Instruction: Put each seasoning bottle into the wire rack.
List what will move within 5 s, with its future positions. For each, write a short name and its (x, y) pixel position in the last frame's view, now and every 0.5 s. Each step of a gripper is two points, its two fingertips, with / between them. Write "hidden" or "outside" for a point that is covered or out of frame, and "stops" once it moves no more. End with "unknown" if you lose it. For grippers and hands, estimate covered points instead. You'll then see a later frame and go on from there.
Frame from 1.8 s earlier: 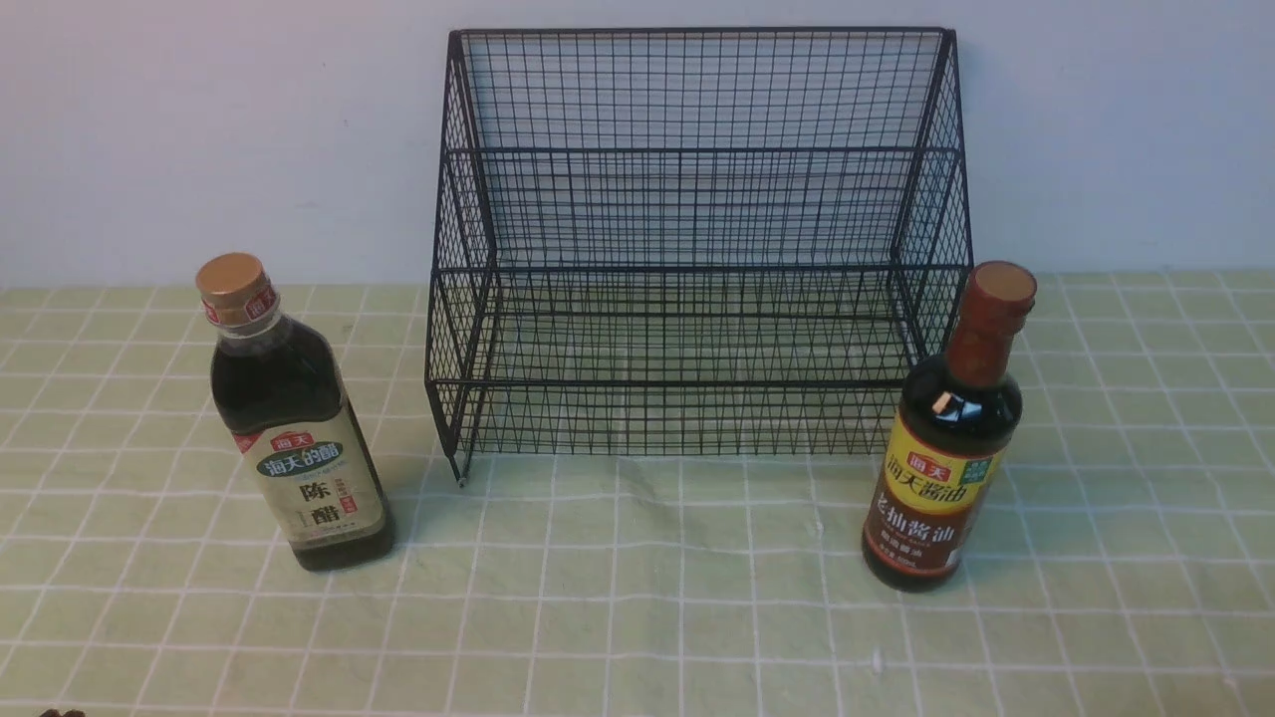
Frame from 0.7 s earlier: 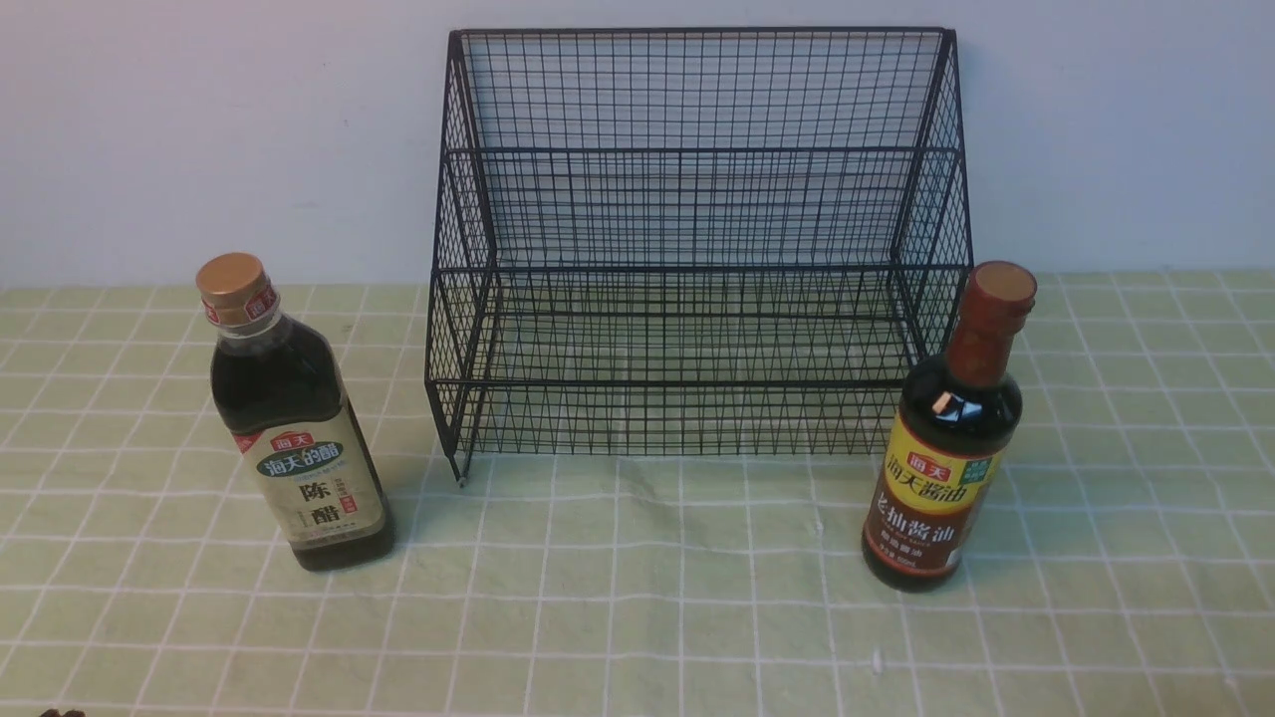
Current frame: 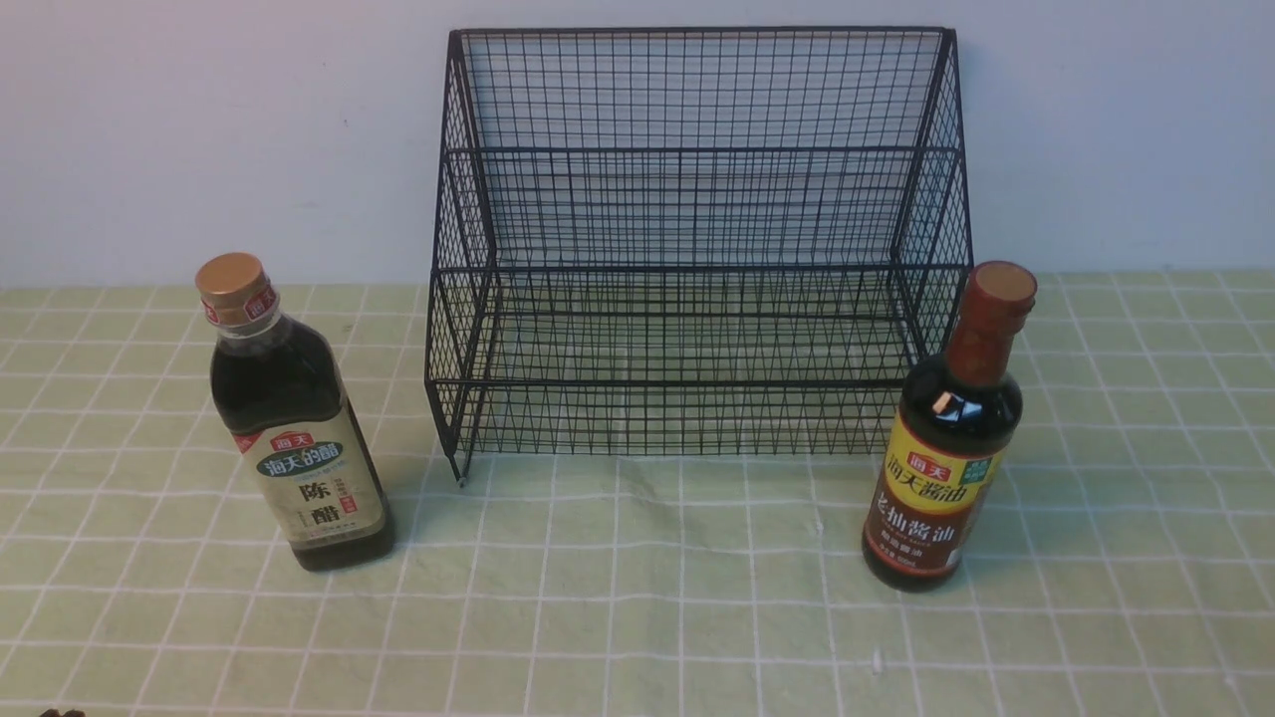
soy sauce bottle with yellow and red label: (946, 438) (946, 438) (946, 438) (946, 438) (946, 439) (945, 419) (956, 316) (968, 212) (927, 220) (912, 276) (922, 286)
robot's right gripper: outside outside (1187, 225)/(1208, 222) (932, 289)/(1026, 252) (908, 341)/(982, 311) (932, 333)/(971, 314) (956, 163)/(997, 138) outside (903, 37)/(946, 19) (879, 168)/(916, 147) (933, 124)/(1004, 82)

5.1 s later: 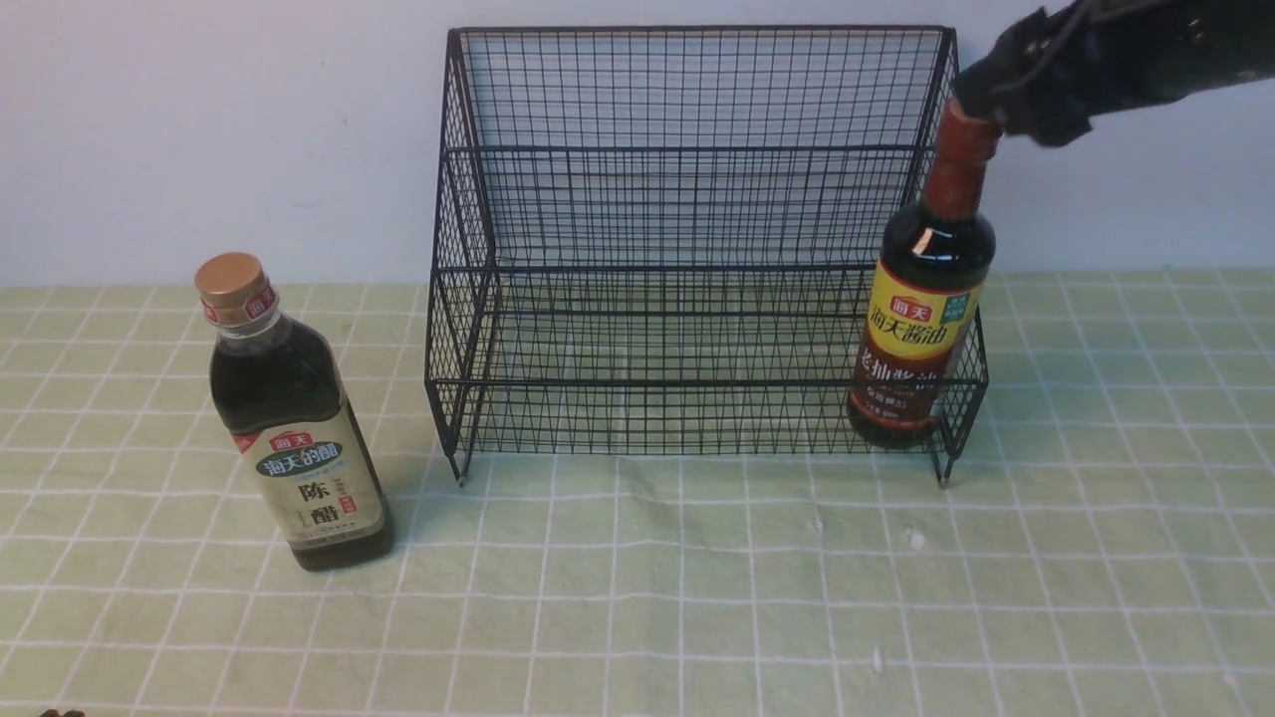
robot's left gripper: outside outside outside outside outside outside outside outside (48, 281)/(67, 285) (179, 233)/(276, 244) (232, 277)/(325, 281)
robot's right gripper: (974, 89)/(1051, 45) outside outside outside outside stops

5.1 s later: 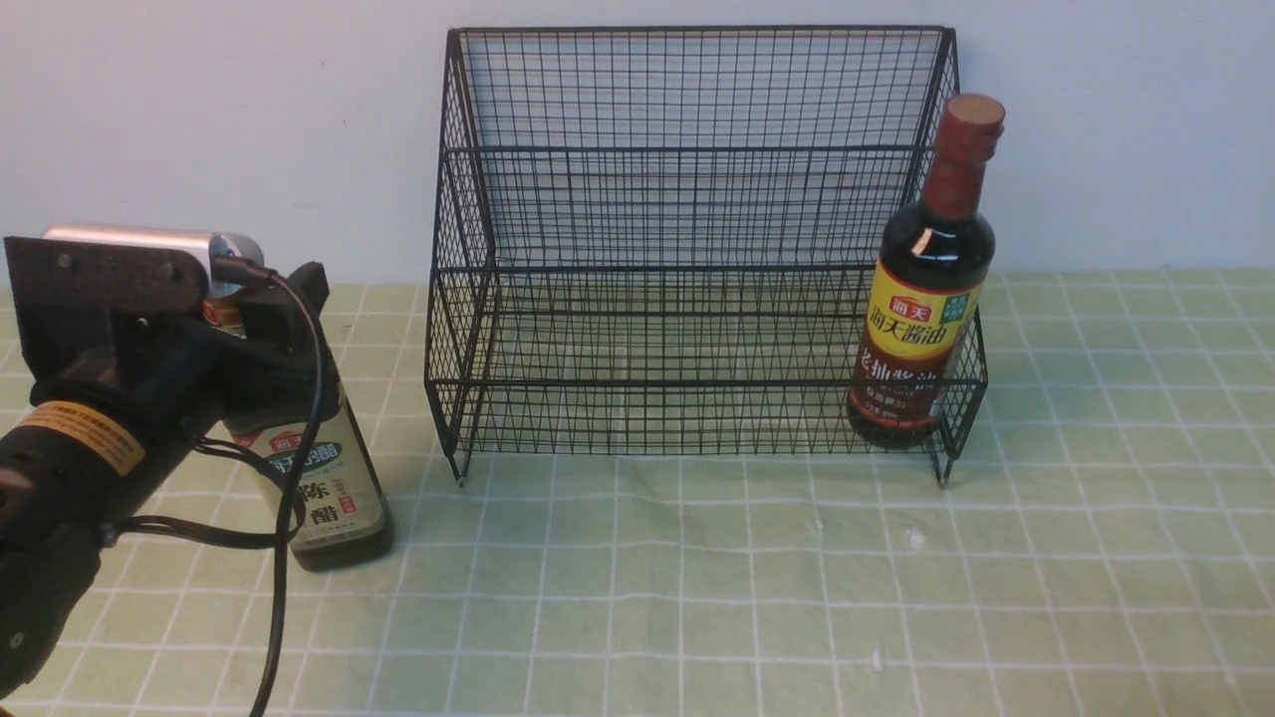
vinegar bottle with beige label: (297, 420) (271, 376) (281, 106) (482, 66) (518, 156) (538, 192) (568, 210) (580, 217) stops
robot's left gripper: (243, 276)/(316, 279) (238, 203)/(293, 210) outside outside outside/(562, 0) (523, 48)/(567, 56) (569, 35)/(626, 52) outside outside (124, 1)/(129, 2) (98, 240)/(103, 240)

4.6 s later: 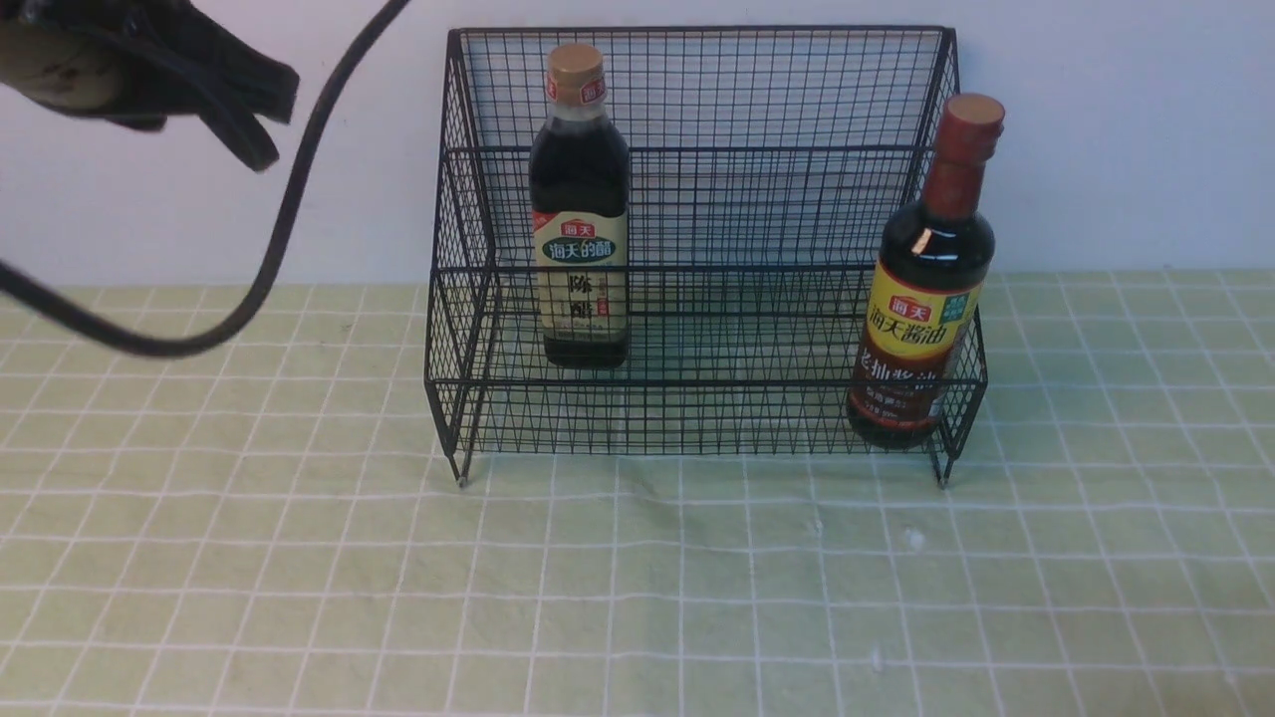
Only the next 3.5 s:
robot's left gripper: (176, 91)/(181, 92) (42, 290)/(48, 290) outside outside outside stops

